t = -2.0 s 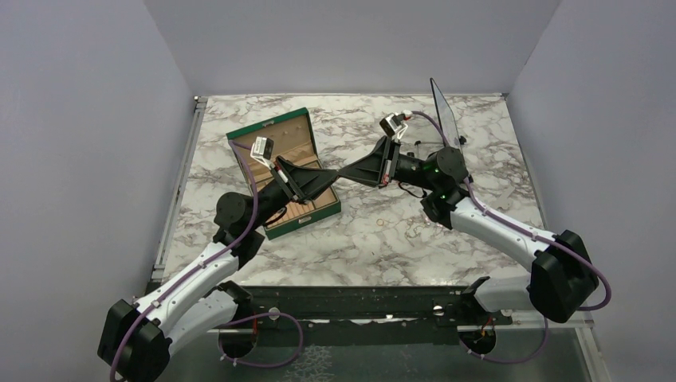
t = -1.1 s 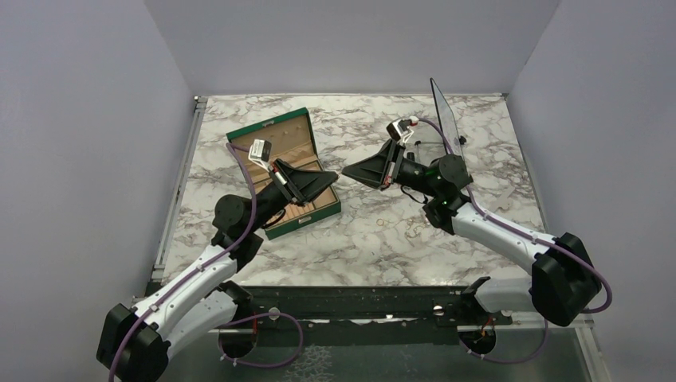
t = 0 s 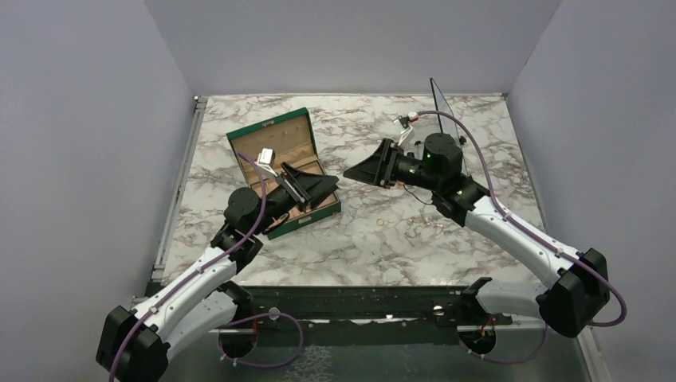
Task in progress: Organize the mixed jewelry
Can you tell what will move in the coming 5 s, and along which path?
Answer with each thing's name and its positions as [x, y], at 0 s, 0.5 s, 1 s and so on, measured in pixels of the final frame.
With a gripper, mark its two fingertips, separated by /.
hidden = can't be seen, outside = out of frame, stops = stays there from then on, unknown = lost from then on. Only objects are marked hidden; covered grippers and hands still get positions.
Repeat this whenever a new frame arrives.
small gold ring: [342, 175] [348, 197] hidden hidden hidden [343, 225] [342, 225] [340, 225] hidden [333, 223] [332, 223]
robot's left gripper: [336, 183]/[337, 176] [314, 207]/[327, 196] [304, 223]/[321, 211] [303, 227]/[320, 214] [302, 228]/[319, 216] [302, 228]/[319, 216] [301, 230]/[318, 218] [300, 234]/[317, 221] [313, 232]/[327, 223] [328, 225]/[333, 222] [331, 222]/[331, 222]
robot's right gripper: [345, 173]/[351, 175] [354, 215]/[364, 216] [344, 220]/[349, 218] [343, 218]/[347, 216] [342, 219]/[344, 218] [341, 221]/[345, 219] [338, 223]/[342, 222] [340, 218]/[340, 218] [347, 226]/[347, 226] [335, 222]/[335, 222] [334, 223]/[334, 223]

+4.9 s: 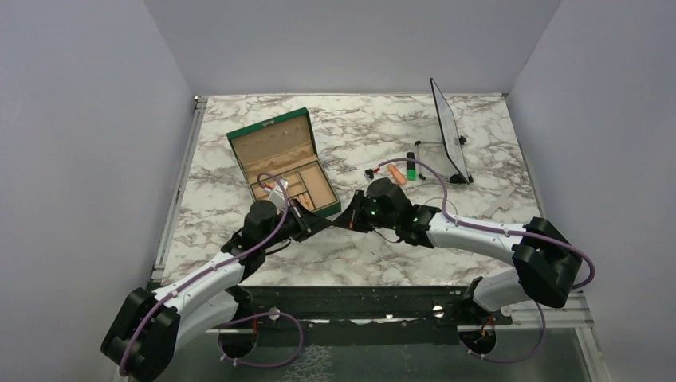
small gold ring: [332, 223] [334, 222] [343, 219] [346, 225] [346, 223] [346, 222] [339, 212] [334, 205] hidden hidden hidden
robot's left gripper: [331, 222]/[332, 221] [331, 221]/[331, 221] [342, 215]/[342, 215] [347, 217]/[347, 217] [347, 218]/[347, 218] [347, 218]/[347, 218] [335, 209]/[346, 211] [274, 187]/[299, 185] [246, 199]/[273, 193] stops
robot's right gripper: [334, 223]/[334, 223] [339, 223]/[342, 223] [345, 213]/[350, 212] [349, 224]/[349, 223] [349, 222]/[349, 221] [347, 221]/[347, 221] [349, 218]/[349, 218] [331, 202]/[331, 202] [304, 205]/[304, 205] [299, 203]/[299, 203] [297, 205]/[297, 205]

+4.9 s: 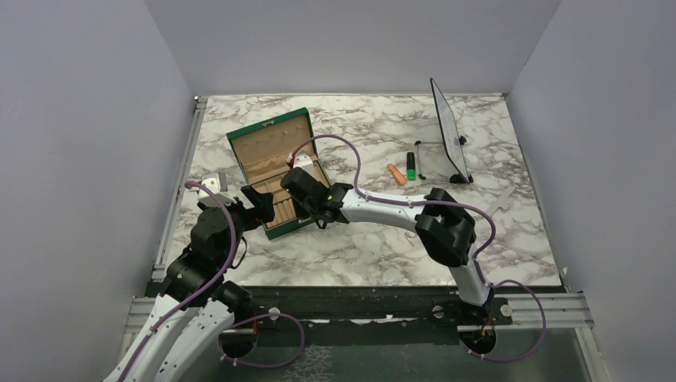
robot's left gripper: [242, 200]/[270, 193] [242, 200]/[269, 193] [242, 200]/[269, 193] [241, 201]/[269, 193] [242, 201]/[269, 193] [255, 202]/[283, 197] stops
robot's right gripper: [298, 205]/[298, 205] [296, 206]/[296, 206] [295, 208]/[295, 208] [290, 209]/[298, 206] [316, 197]/[325, 195] [373, 215]/[384, 216] [374, 222]/[381, 222] [379, 216]/[384, 216] [380, 214]/[385, 214] [387, 220]/[392, 220] [391, 226]/[395, 226]

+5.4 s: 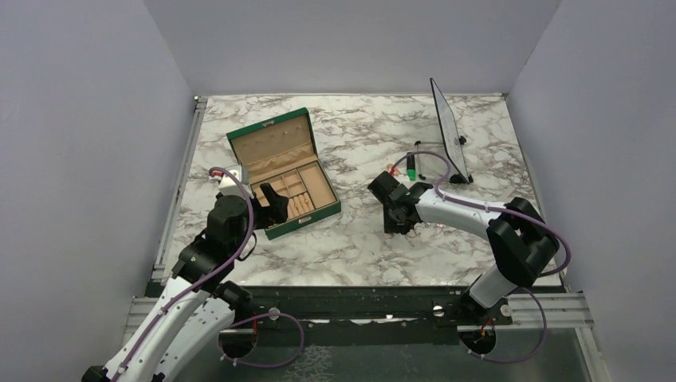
small gold ring: [381, 223] hidden hidden [374, 233] [368, 229] [361, 225] [358, 223] [358, 222] [361, 219] [365, 216] [367, 214]
robot's left gripper: [259, 202]/[286, 198] [259, 202]/[286, 198] [265, 203]/[293, 199] [310, 216]/[329, 215] [338, 220]/[347, 219] [351, 225]/[359, 224] [355, 226]/[358, 225] [358, 224]/[358, 224] [359, 223]/[359, 223] [364, 220]/[364, 220] [366, 217]/[366, 217]
robot's right gripper: [391, 230]/[396, 230] [389, 231]/[394, 231] [389, 228]/[389, 228] [381, 231]/[381, 231] [364, 226]/[364, 226] [360, 221]/[360, 221] [359, 222]/[359, 222] [359, 222]/[359, 222] [357, 215]/[364, 217] [367, 209]/[370, 209] [368, 212]/[369, 211]

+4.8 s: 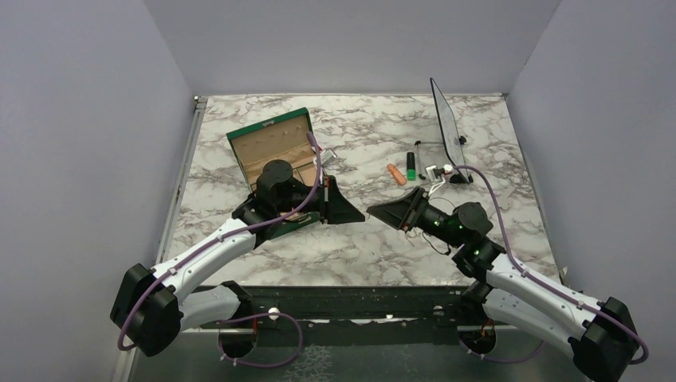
small gold ring: [367, 213] [368, 215] [365, 215] [361, 211] [340, 200] [303, 205] hidden hidden hidden hidden hidden
robot's left gripper: [365, 217]/[365, 217] [365, 218]/[365, 218] [365, 216]/[365, 216] [363, 215]/[363, 215] [307, 194]/[325, 190] [243, 196]/[270, 188] [227, 203]/[255, 191] stops
robot's right gripper: [368, 208]/[369, 208] [369, 211]/[369, 211] [368, 212]/[368, 211] [365, 211]/[365, 211] [346, 200]/[346, 200] [299, 204]/[299, 204] [291, 204]/[291, 204] [292, 204]/[292, 204] [290, 207]/[290, 207] [284, 209]/[292, 206] [296, 198]/[307, 196]

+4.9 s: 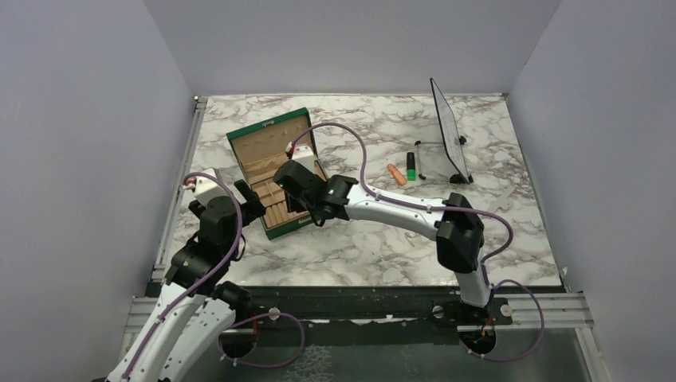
green jewelry box: [283, 173] [283, 173] [283, 173] [300, 172] [323, 179] stops
small gold ring: hidden [299, 205] [299, 205] [311, 206] [328, 214] stops
small gold ring: hidden [293, 208] [293, 208] [303, 208] [321, 215] [321, 215] [321, 215] hidden hidden [321, 215] [321, 215]
thin silver bangle: [439, 211] [439, 211] [439, 211] [439, 211] hidden hidden [439, 211] [436, 211] [423, 207] [399, 193] [354, 180]
robot's left gripper: [226, 205]/[255, 193] [249, 218]/[275, 206] [270, 232]/[287, 223] [284, 232]/[299, 225] [296, 228]/[314, 222] [298, 224]/[318, 218] [301, 220]/[321, 214] [303, 215]/[323, 211] [302, 211]/[322, 208] [284, 196]/[306, 189] [259, 165]/[284, 152]
robot's right gripper: [290, 199]/[300, 197] [330, 188]/[343, 186] [331, 187]/[338, 185] [344, 193]/[347, 193] [369, 202]/[381, 203] [426, 219]/[436, 226] [444, 218]/[453, 230] [441, 221]/[446, 227] [440, 218]/[440, 218] [422, 194]/[422, 194] [375, 181]/[375, 181]

